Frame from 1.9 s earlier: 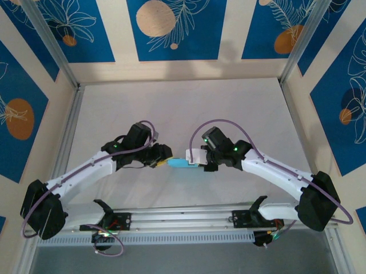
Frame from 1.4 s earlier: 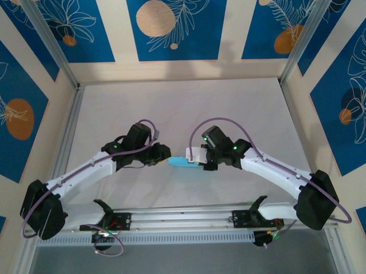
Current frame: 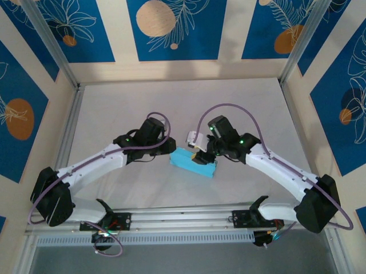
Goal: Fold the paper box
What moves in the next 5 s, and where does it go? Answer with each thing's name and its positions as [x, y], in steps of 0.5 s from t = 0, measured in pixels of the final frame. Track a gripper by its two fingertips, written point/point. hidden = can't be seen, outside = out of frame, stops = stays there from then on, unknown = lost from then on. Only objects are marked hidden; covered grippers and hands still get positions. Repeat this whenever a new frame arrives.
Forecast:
robot's right gripper: [192, 157]/[195, 147] [184, 152]/[186, 147] [184, 150]/[185, 147] [186, 150]/[188, 145] [186, 148]/[186, 147] [185, 149]/[186, 145] [191, 150]/[193, 142] [219, 130]/[220, 130] [217, 150]/[221, 154] [214, 152]/[217, 155] [215, 153]/[216, 154]

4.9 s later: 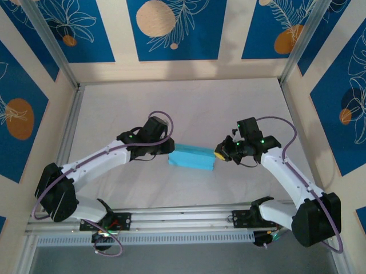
robot's left gripper: [170, 147]/[173, 147] [170, 148]/[172, 148] [170, 148]/[172, 148] [169, 149]/[173, 148] [157, 155]/[165, 154] [158, 147]/[168, 146] [162, 143]/[171, 142] [164, 145]/[171, 143] [167, 146]/[171, 145] stops
robot's right gripper: [215, 153]/[216, 154] [215, 154]/[217, 155] [216, 155]/[218, 156] [216, 156]/[217, 156] [217, 156]/[217, 156] [217, 156]/[217, 156] [216, 156]/[217, 156] [216, 156]/[216, 156] [216, 155]/[216, 155] [216, 155]/[221, 158] [218, 154]/[223, 157]

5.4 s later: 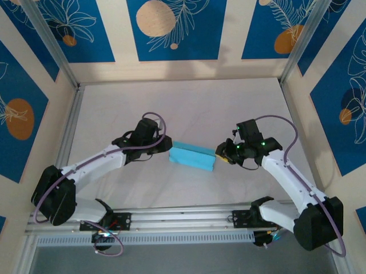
light blue paper box: [193, 156] [193, 156] [192, 162] [192, 163] [190, 161] [188, 159] [185, 156] stops
robot's left gripper: [169, 145]/[171, 144] [169, 144]/[171, 144] [160, 169]/[164, 168] [155, 160]/[167, 160] [166, 158]/[173, 158] [163, 162]/[169, 161] [152, 153]/[171, 154] [117, 128]/[139, 132] [109, 129]/[129, 130] stops
robot's right gripper: [216, 153]/[220, 156] [215, 154]/[217, 155] [214, 176]/[216, 177] [216, 168]/[224, 173] [210, 160]/[217, 165] [202, 152]/[208, 155] [202, 139]/[219, 145] [219, 122]/[239, 120] [238, 136]/[258, 138] [231, 127]/[250, 127] [230, 127]/[248, 127]

